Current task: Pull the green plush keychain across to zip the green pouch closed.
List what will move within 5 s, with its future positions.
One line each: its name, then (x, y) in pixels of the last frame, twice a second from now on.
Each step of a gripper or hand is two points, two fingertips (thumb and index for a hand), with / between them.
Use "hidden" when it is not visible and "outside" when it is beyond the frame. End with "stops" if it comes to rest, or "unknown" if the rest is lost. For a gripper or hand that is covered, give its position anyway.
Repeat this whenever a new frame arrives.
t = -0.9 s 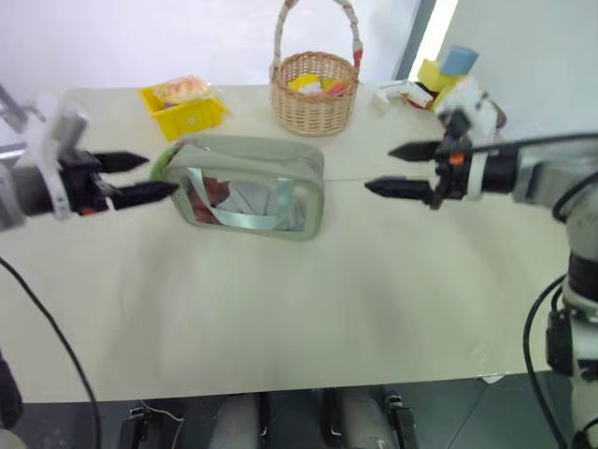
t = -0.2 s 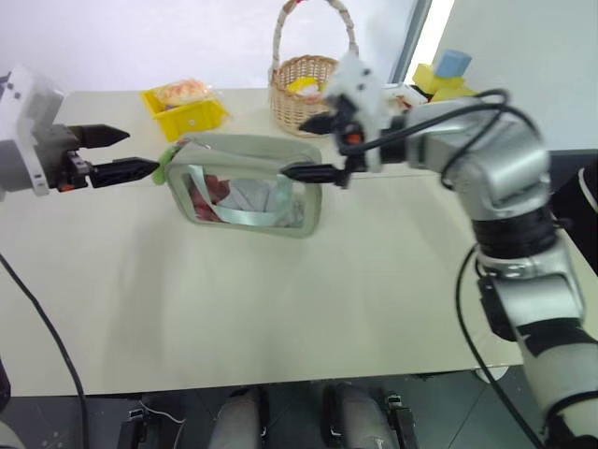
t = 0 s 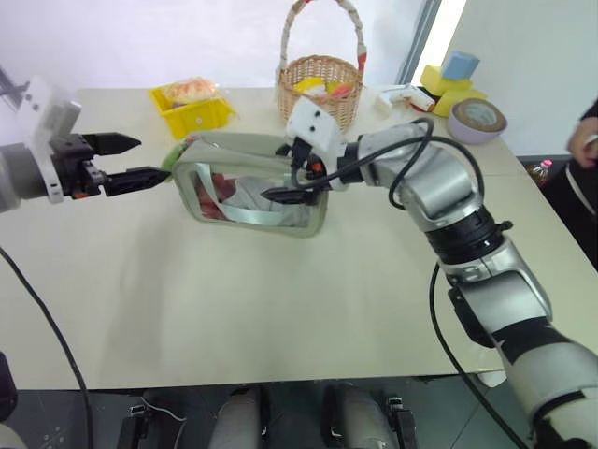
green pouch: (250, 184) (257, 187) (278, 192) stops
green plush keychain: (173, 162) (178, 168) (193, 182) (195, 183) (197, 183) (195, 177) (247, 157) (247, 149) (246, 149) (249, 152) (250, 154)
left gripper: (142, 142)/(172, 173) (144, 147)/(175, 178) (149, 144)/(178, 174) (166, 161)/(194, 190) (185, 178)/(209, 205) (192, 184)/(195, 188) (241, 166)/(244, 169) (211, 136)/(228, 175) (203, 163)/(221, 192) (210, 187)/(217, 195) (214, 194)/(217, 197)
right gripper: (275, 152)/(260, 194) (296, 177)/(289, 190) (314, 170)/(307, 205) (327, 180)/(317, 203) (337, 188)/(325, 201) (336, 186)/(324, 199) (332, 185)/(320, 198) (331, 184)/(318, 197) (329, 184)/(316, 197) (325, 181)/(316, 203) (278, 129)/(272, 169)
human hand: (593, 155)/(589, 167) (527, 150)/(521, 160) (534, 169)/(524, 179) (564, 185)/(555, 194) (581, 197)/(571, 206) (533, 166)/(525, 175) (539, 172)/(530, 180) (563, 195)/(554, 204) (549, 183)/(542, 193) (542, 179)/(535, 188) (555, 192)/(547, 201)

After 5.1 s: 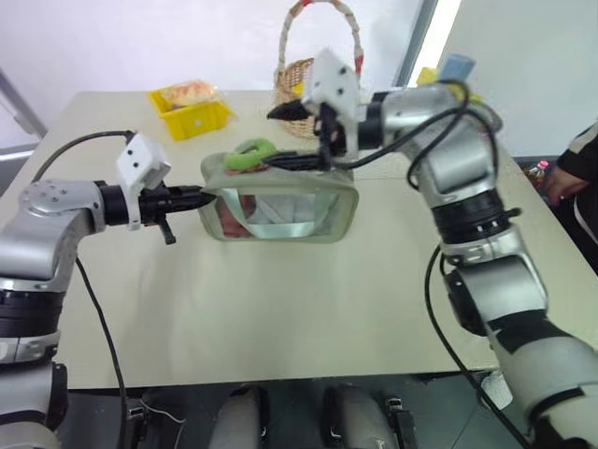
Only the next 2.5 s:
green plush keychain: (250, 154) (246, 150) (323, 112) (379, 150) (370, 187) (358, 202)
left gripper: (214, 195)/(217, 197) (214, 194)/(217, 196) (214, 195)/(217, 197) (211, 192)/(218, 199) (203, 188)/(217, 204) (193, 183)/(213, 210)
right gripper: (266, 116)/(261, 160) (255, 150)/(252, 160) (335, 114)/(331, 124) (384, 153)/(379, 160) (381, 182)/(369, 190) (394, 179)/(372, 195)
human hand: (559, 195)/(550, 204) (559, 187)/(549, 195) outside outside (546, 183)/(537, 192) (546, 178)/(535, 185)

